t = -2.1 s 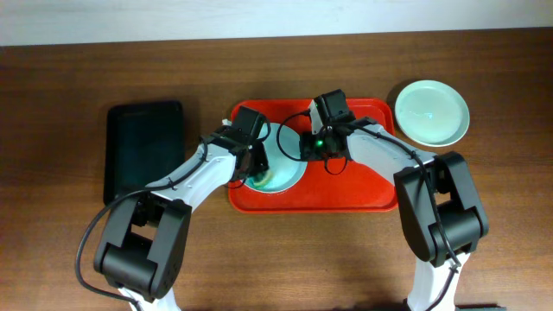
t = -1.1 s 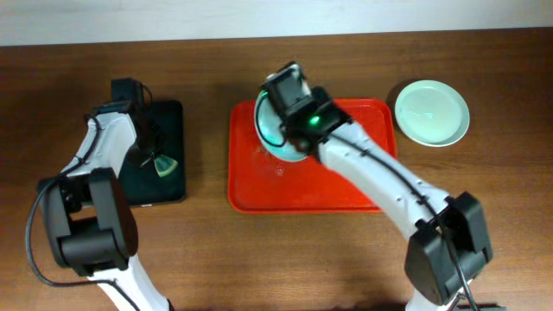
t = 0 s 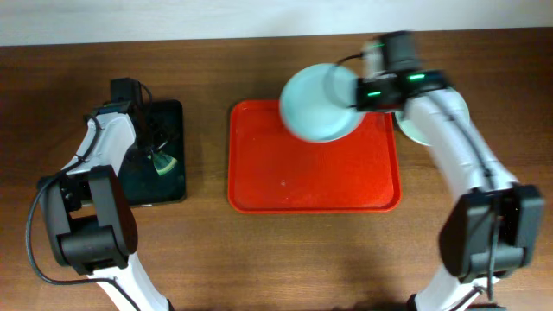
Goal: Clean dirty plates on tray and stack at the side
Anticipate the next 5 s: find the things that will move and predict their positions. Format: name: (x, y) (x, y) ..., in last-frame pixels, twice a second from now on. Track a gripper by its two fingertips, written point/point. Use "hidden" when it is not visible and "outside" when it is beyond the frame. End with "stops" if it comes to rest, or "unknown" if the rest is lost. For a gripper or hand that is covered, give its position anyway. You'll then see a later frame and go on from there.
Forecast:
light blue plate: (321, 103) (376, 106) (430, 110) stops
robot's right gripper: (369, 97)/(369, 97) (467, 123)/(467, 123) (456, 126)/(486, 153) (427, 172)/(468, 197) (418, 188)/(458, 212) (414, 200)/(459, 212) (392, 202)/(438, 193) (381, 195)/(425, 184) (381, 191)/(424, 184) (390, 187)/(433, 186) (390, 188)/(435, 186)

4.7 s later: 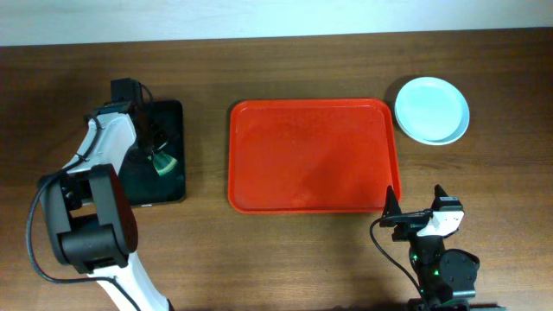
robot's left gripper: (141, 165)/(171, 140) (141, 165)/(171, 140) (141, 165)/(171, 140) (131, 156)/(162, 130) (95, 142)/(136, 117) (109, 189)/(153, 175) (141, 197)/(188, 197) (133, 200)/(180, 194) stops

